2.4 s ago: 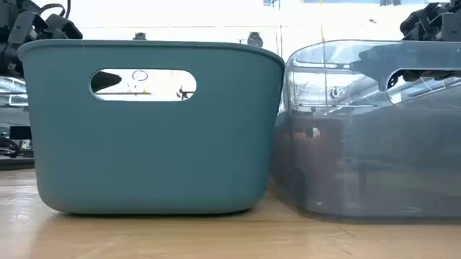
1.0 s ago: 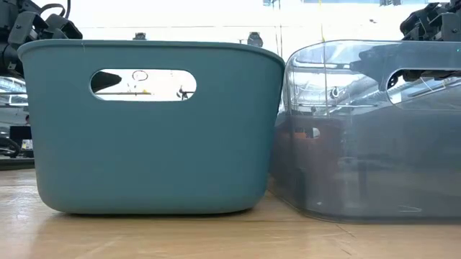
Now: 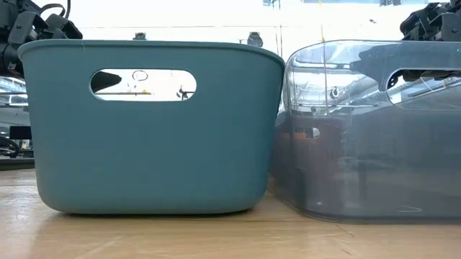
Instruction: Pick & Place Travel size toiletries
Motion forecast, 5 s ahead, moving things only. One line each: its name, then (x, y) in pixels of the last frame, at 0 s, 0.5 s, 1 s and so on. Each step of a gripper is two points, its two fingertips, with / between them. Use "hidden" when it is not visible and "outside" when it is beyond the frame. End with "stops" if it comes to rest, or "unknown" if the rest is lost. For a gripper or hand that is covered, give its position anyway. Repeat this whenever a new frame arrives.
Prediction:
left gripper: (122, 78)/(119, 80) (122, 78)/(120, 80) (123, 78)/(120, 79) (125, 75)/(122, 77) (124, 72)/(123, 83) (133, 95)/(122, 98) (146, 135)/(123, 130) (151, 163)/(126, 158) (146, 169)/(133, 167) (138, 137)/(133, 137) (151, 37)/(145, 41)

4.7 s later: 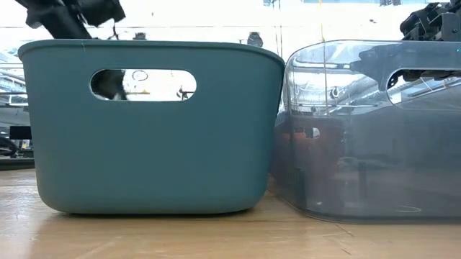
small white plastic packet: hidden (162, 37) (165, 84) (163, 96) hidden hidden hidden hidden hidden hidden hidden
left gripper: (135, 117)/(130, 117) (157, 17)/(150, 23) (162, 45)/(153, 58) (171, 38)/(156, 76) (167, 49)/(149, 82) (163, 71)/(142, 96) (158, 131)/(133, 135) (158, 161)/(134, 158) (157, 168)/(136, 164) (155, 167)/(139, 164) (154, 166)/(141, 164)

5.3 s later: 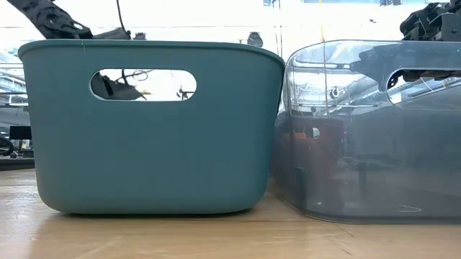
long white plastic packet: hidden hidden hidden hidden hidden hidden hidden hidden hidden (197, 33) (196, 73)
left gripper: (153, 165)/(143, 164) (142, 140)/(123, 138) (140, 147)/(118, 144) (141, 168)/(121, 164) (135, 167)/(123, 164) (130, 165)/(124, 164) (132, 129)/(126, 128) (150, 60)/(144, 62) (156, 19)/(150, 23) (172, 14)/(166, 22) (180, 50)/(173, 58)

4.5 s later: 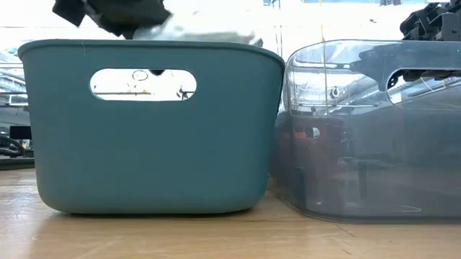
long white plastic packet: (197, 33) (196, 73) (192, 99) stops
left gripper: (172, 14)/(166, 22) (180, 50)/(173, 58) (179, 22)/(177, 73) (161, 37)/(146, 69) (150, 56)/(127, 79) (151, 96)/(125, 109) (152, 138)/(126, 137) (157, 163)/(134, 161) (152, 168)/(142, 167) (148, 160)/(142, 159) (152, 88)/(145, 89)

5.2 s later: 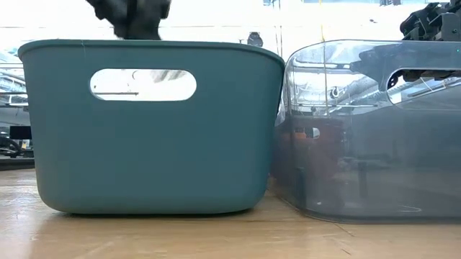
white Vanity Pack pouch: (158, 66) (163, 7) (166, 21) (174, 61) (176, 115) hidden hidden hidden hidden hidden hidden
left gripper: (154, 53)/(147, 55) (157, 0)/(150, 3) (163, 12)/(156, 17) (181, 37)/(169, 49) (202, 46)/(173, 85) (203, 26)/(168, 56) (186, 24)/(155, 32) (159, 80)/(137, 84) (142, 127)/(122, 127) (130, 164)/(109, 160) (124, 172)/(106, 168)

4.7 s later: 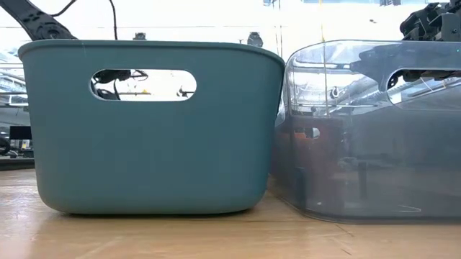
left gripper: (125, 170)/(105, 165) (124, 174)/(107, 170) (121, 173)/(109, 170) (118, 173)/(112, 171) (118, 168)/(113, 167) (127, 138)/(122, 138) (146, 97)/(141, 99) (158, 86)/(153, 89) (163, 96)/(157, 99) (163, 98)/(153, 108) (163, 99)/(148, 112)

